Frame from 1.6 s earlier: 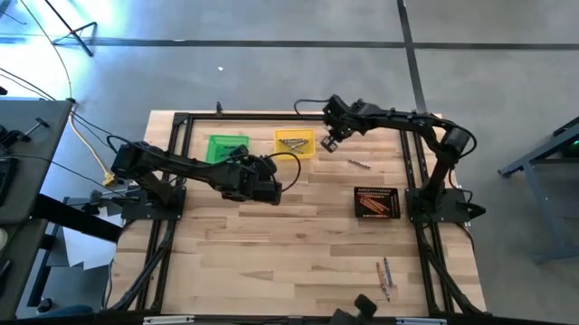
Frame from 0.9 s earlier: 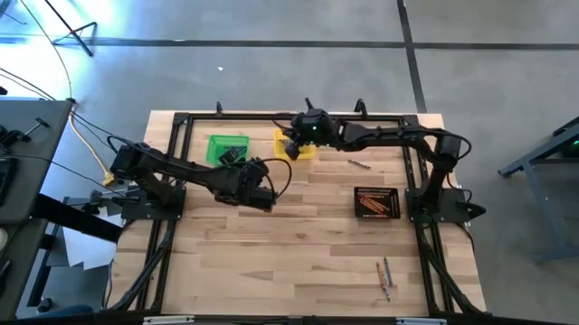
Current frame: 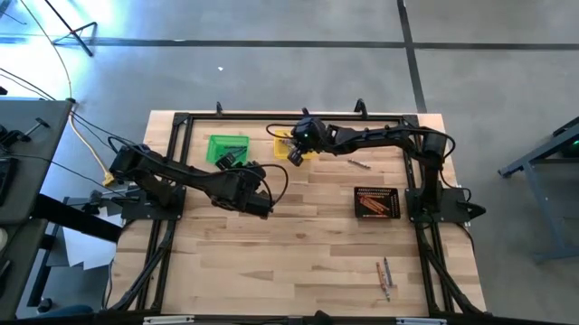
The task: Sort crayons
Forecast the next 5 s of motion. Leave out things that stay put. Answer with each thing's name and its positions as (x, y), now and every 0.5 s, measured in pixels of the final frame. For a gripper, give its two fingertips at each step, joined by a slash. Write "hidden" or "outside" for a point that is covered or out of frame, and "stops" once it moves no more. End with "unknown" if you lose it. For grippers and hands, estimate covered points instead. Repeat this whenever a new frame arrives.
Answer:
orange crayon: (380, 276) (380, 276) (380, 276) (380, 276) (380, 276) hidden hidden hidden hidden hidden (341, 292)
robot's left gripper: (248, 165)/(253, 170) (248, 165)/(253, 170) (248, 165)/(253, 170) (249, 163)/(254, 169) (249, 164)/(254, 170) (257, 168)/(262, 174) (267, 170)/(272, 176) stops
robot's right gripper: (293, 140)/(293, 140) (297, 143)/(297, 143) (298, 145)/(301, 141) (333, 175)/(335, 169) (364, 228)/(368, 222) (375, 273)/(381, 270) (375, 282)/(381, 279) (374, 272)/(379, 268) (388, 265)/(394, 262) stops

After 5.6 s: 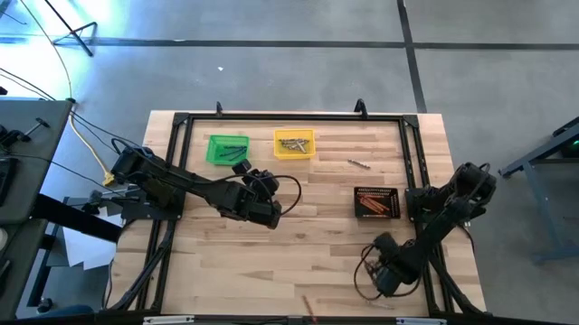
blue crayon: hidden (359, 219) (347, 226) (335, 232) (324, 241) (316, 249) (315, 250) hidden hidden hidden hidden
robot's left gripper: (267, 170)/(271, 176) (283, 193)/(287, 199) (315, 252)/(315, 262) (321, 241)/(323, 250) (322, 243)/(323, 252) (322, 247)/(324, 256) (323, 249)/(323, 253) (323, 250)/(323, 250) (319, 245)/(319, 245) (266, 196)/(267, 196) (245, 172)/(245, 173)
robot's right gripper: (388, 259)/(388, 259) (361, 218)/(361, 218) (352, 216)/(352, 216) (335, 237)/(335, 237) (325, 239)/(325, 239) (317, 248)/(317, 248) (313, 249)/(314, 249) (313, 251)/(314, 247) (329, 250)/(331, 237) (343, 242)/(347, 231) (344, 232)/(348, 222)

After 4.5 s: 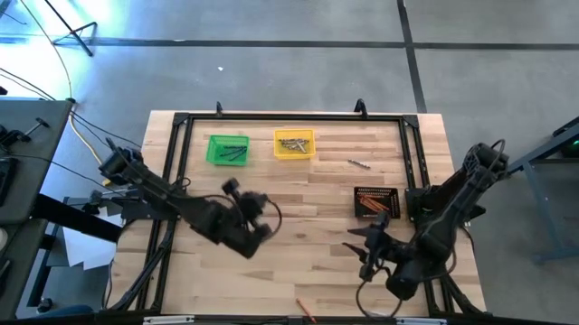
robot's left gripper: (266, 196)/(267, 196) (245, 172)/(245, 173) (241, 159)/(241, 159) (231, 136)/(231, 136) (228, 137)/(229, 137) (231, 138)/(231, 138) (232, 139)/(232, 139) (231, 139)/(233, 142) (238, 147)/(241, 150) (277, 178)/(278, 182) (297, 210)/(296, 215)
robot's right gripper: (343, 242)/(347, 231) (344, 232)/(348, 222) (353, 213)/(358, 203) (358, 188)/(366, 181) (361, 186)/(369, 178) (361, 186)/(369, 179) (360, 187)/(368, 180) (360, 187)/(368, 180) (370, 185)/(377, 178) (372, 182)/(379, 175) (371, 168)/(378, 161)

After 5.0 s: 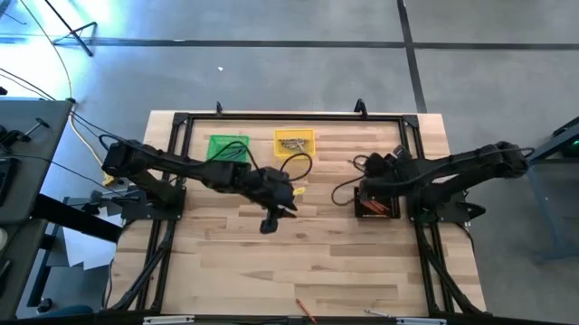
gray crayon: (359, 164) (359, 164) (359, 164) (359, 164) (359, 164) (359, 164) (359, 164) (358, 164) (358, 163) (359, 154) (360, 146)
robot's right gripper: (371, 168)/(378, 161) (363, 160)/(369, 153) (362, 160)/(368, 154) (361, 160)/(367, 155) (359, 161)/(365, 156) (357, 164)/(363, 159) (357, 167)/(363, 161) (357, 168)/(359, 166) (358, 167)/(358, 167) (355, 160)/(355, 160) (362, 148)/(362, 148)

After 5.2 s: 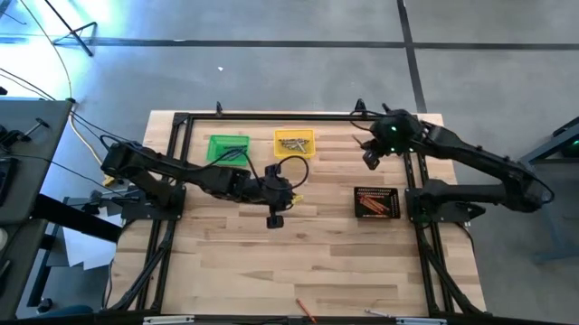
gray crayon: (360, 143) (340, 136) (318, 135) (297, 135) (294, 135) (296, 139) stops
robot's right gripper: (362, 147)/(362, 147) (341, 137)/(341, 137) (318, 135)/(318, 135) (297, 136)/(297, 136) (295, 138)/(295, 138) (297, 142)/(298, 140) (299, 144)/(300, 143) (297, 144)/(299, 141) (333, 166)/(335, 162) (353, 213)/(356, 208) (363, 260)/(367, 255)

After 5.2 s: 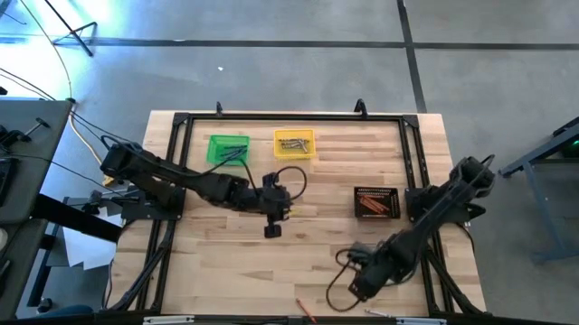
gray crayon: (377, 313) hidden hidden hidden hidden hidden hidden hidden hidden hidden (301, 157)
robot's left gripper: (293, 204)/(293, 210) (291, 222)/(290, 228) (290, 223)/(290, 229) (290, 223)/(290, 229) (290, 223)/(290, 229) (290, 223)/(290, 229) (290, 223)/(290, 229) (289, 223)/(289, 229) (284, 222)/(284, 228) (279, 217)/(280, 223) (275, 213)/(276, 218)
robot's right gripper: (362, 279)/(365, 274) (367, 320)/(371, 315) (376, 319)/(379, 315) (374, 316)/(377, 312) (374, 315)/(376, 310) (376, 315)/(378, 311) (377, 307)/(377, 306) (373, 299)/(373, 299) (352, 247)/(352, 247) (326, 187)/(326, 187) (297, 154)/(297, 154)

